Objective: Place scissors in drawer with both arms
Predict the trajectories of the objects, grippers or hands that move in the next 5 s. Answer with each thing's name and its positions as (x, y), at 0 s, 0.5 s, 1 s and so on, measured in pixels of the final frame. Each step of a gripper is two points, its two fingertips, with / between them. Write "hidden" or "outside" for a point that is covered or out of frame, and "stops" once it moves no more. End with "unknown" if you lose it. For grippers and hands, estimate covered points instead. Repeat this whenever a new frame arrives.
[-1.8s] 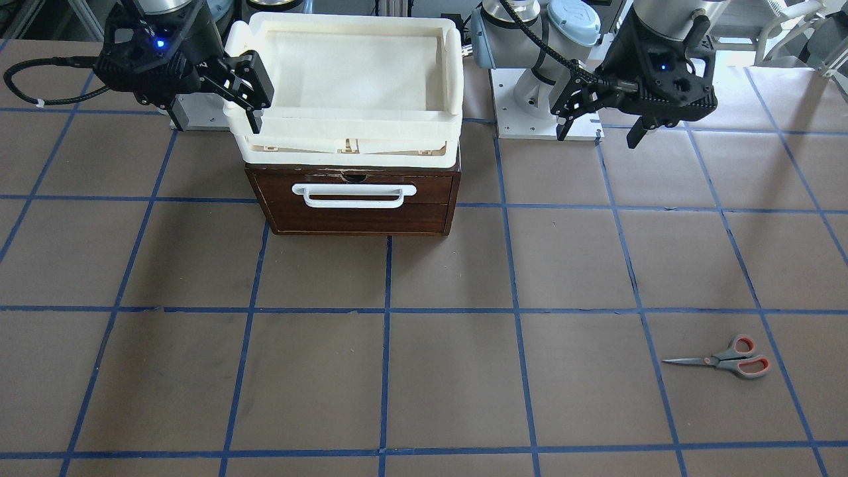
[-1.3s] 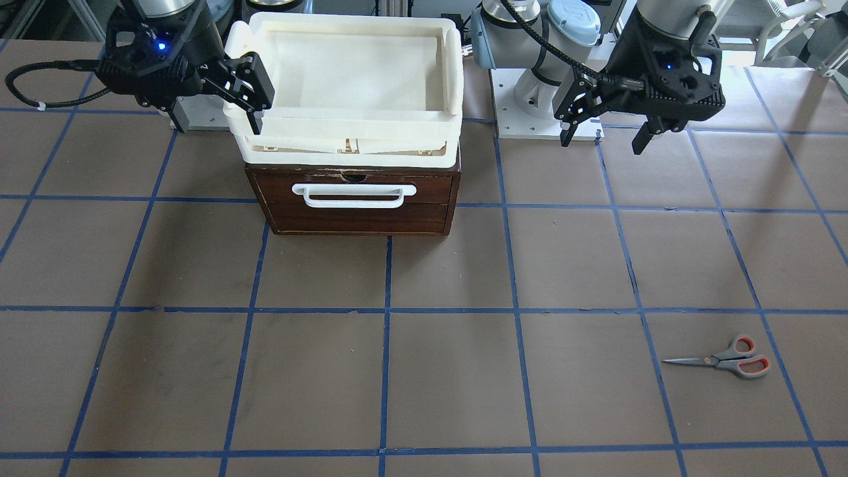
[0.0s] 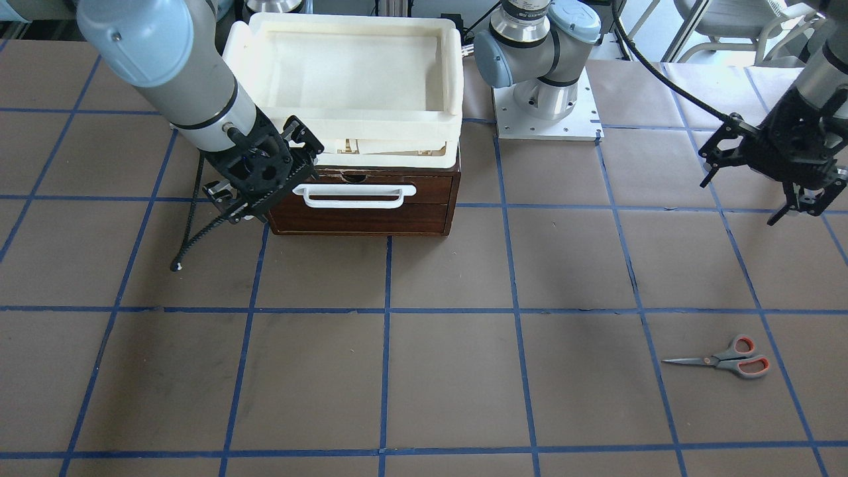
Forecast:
robot's left gripper: (775, 235)/(719, 198) (773, 288)/(739, 243) (756, 333)/(735, 289) (735, 358)/(720, 315) (731, 372)/(716, 329) (726, 377)/(711, 334) (724, 378)/(709, 335) (719, 375)/(708, 341) (716, 368)/(714, 359) (721, 364)/(719, 359) (721, 358)/(720, 353)
robot's right gripper: (323, 186)/(281, 228) (345, 207)/(321, 257) (339, 190)/(325, 242) (345, 187)/(339, 239) (350, 188)/(345, 239) (355, 196)/(353, 246) (355, 191)/(353, 241) (354, 189)/(353, 239) (353, 192)/(352, 236) (355, 201)/(354, 238) (358, 218)/(357, 256)

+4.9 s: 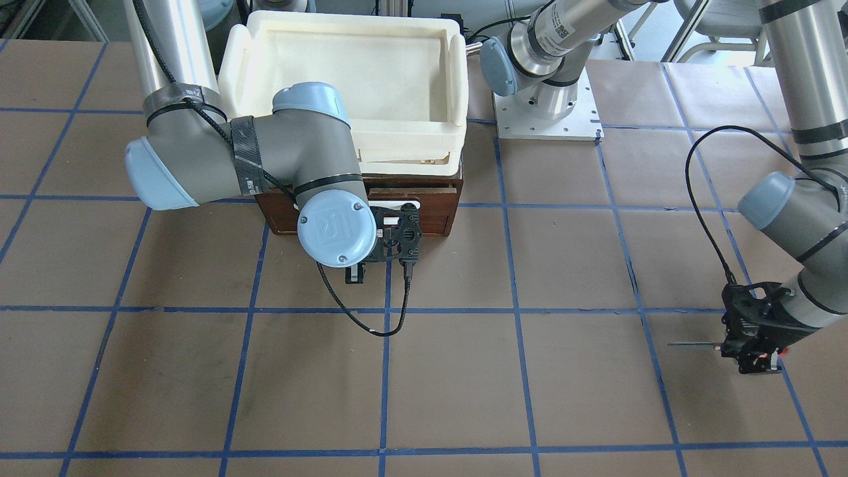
grey and orange scissors: (737, 346) (736, 343) (734, 340) (731, 338) (728, 336) (727, 334) (731, 335) (721, 327) (703, 314) (588, 274) (464, 232)
wooden drawer with white handle: (356, 183) (356, 192) (355, 202) (353, 213) (352, 224) (352, 234) (355, 241) stops
robot's left gripper: (721, 359)/(720, 354) (720, 355)/(719, 350) (716, 353)/(715, 347) (708, 349)/(707, 344) (710, 347)/(708, 342) (710, 347)/(709, 342) (715, 349)/(714, 344) (711, 337)/(710, 331) (677, 322)/(676, 316) (588, 293)/(586, 287) (451, 247)/(449, 241)
robot's right gripper: (358, 213)/(357, 250) (359, 230)/(358, 269) (359, 250)/(357, 290) (358, 270)/(356, 310) (353, 285)/(351, 327) (351, 299)/(349, 341) (350, 311)/(350, 353) (343, 316)/(342, 359) (325, 311)/(315, 361) (273, 253)/(233, 309) (238, 167)/(174, 199)

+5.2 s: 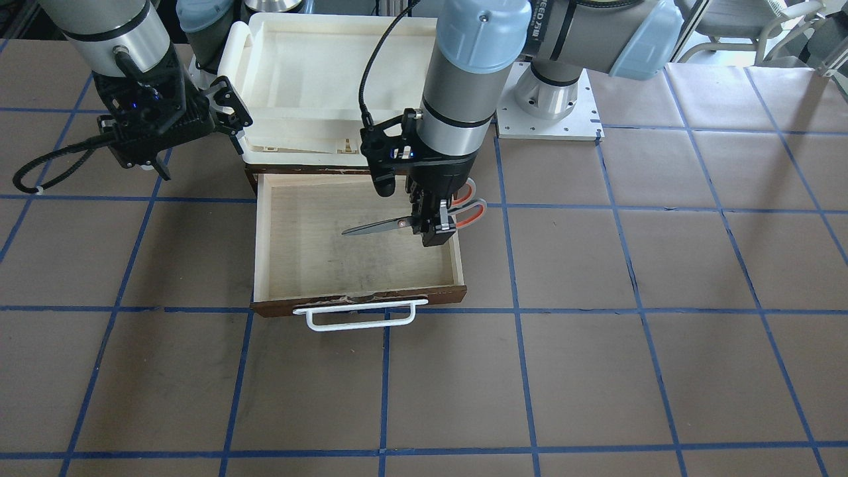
grey and orange scissors: (424, 219) (401, 231) (378, 243) (366, 249) stops
robot's left gripper: (420, 236)/(418, 230) (387, 233)/(385, 227) (376, 236)/(372, 224) (378, 247)/(365, 205) (420, 245)/(397, 199) (567, 215)/(519, 172) (651, 169)/(584, 148) (650, 159)/(586, 156) (648, 146)/(585, 148) (633, 135)/(568, 134) (631, 138)/(564, 137)
robot's right gripper: (237, 149)/(170, 172) (241, 133)/(174, 141) (242, 129)/(175, 130) (234, 140)/(166, 134) stops

